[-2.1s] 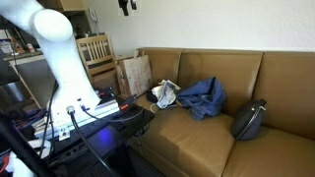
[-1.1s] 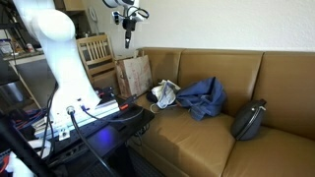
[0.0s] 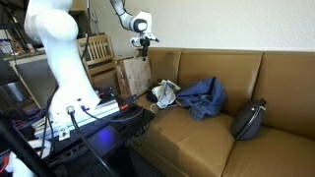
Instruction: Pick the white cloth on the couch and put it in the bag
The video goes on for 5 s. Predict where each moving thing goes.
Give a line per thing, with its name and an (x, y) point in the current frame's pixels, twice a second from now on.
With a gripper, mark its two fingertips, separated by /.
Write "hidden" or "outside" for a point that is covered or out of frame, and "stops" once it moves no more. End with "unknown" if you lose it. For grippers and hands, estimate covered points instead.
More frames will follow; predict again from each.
white cloth: (165, 93) (165, 93) (165, 93) (165, 93) (165, 94) (165, 94) (165, 92) (166, 86) (166, 81) (164, 74) (161, 66)
gripper: (145, 61)/(146, 57) (152, 68)/(156, 64) (159, 72)/(163, 68) (163, 81)/(169, 79) (164, 85)/(171, 83) (163, 86)/(171, 85) (165, 88)/(168, 88) (164, 86)/(165, 86) (164, 64)/(164, 64) (162, 45)/(163, 45) (160, 39)/(160, 39)

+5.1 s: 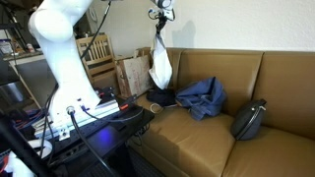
white cloth: (160, 64) (155, 42) (146, 30) (147, 25) (139, 23) (138, 24) (139, 25) (139, 21) (132, 19) (129, 24) (135, 26)
gripper: (158, 33)/(158, 33) (149, 2)/(150, 2) outside outside outside outside outside outside outside outside outside

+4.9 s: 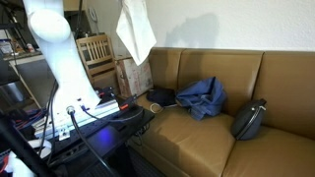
white cloth: (135, 25) (133, 27) (131, 28) (133, 29) (133, 28) (127, 29) (119, 29) (114, 29) (114, 29) (114, 29) (110, 29)

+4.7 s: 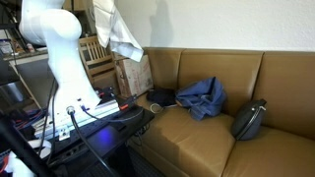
white cloth: (114, 29) (107, 28) (100, 28) (99, 27) (101, 27) (105, 26) (111, 22) (114, 18) (117, 22) (115, 28) (111, 31)

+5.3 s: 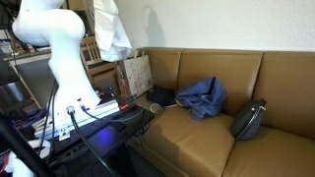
white cloth: (111, 32) (117, 40) (120, 47) (122, 50) (122, 52) (123, 57) (123, 59) (123, 59) stops
gripper: outside outside (115, 19)/(115, 19) (115, 25)/(115, 25) (116, 27)/(116, 27) (124, 36)/(124, 36) (128, 44)/(128, 45) (128, 46)/(125, 48) (126, 35)/(117, 38) (120, 36)/(110, 37) (120, 41)/(111, 41)

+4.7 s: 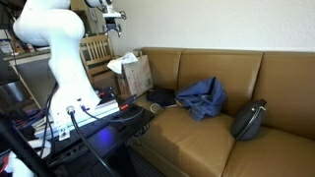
white cloth: (122, 62) (122, 62) (122, 62) (122, 62) (122, 62) (123, 63) (126, 64) (128, 65) (125, 64) stops
gripper: (119, 37)/(109, 38) (121, 43)/(114, 44) (125, 49)/(120, 50) (128, 49)/(120, 51) (133, 57)/(124, 59) (133, 58)/(125, 60) (136, 67)/(132, 68) (136, 70)/(133, 71) (127, 52)/(119, 53) (120, 42)/(110, 40) (122, 54)/(112, 50)

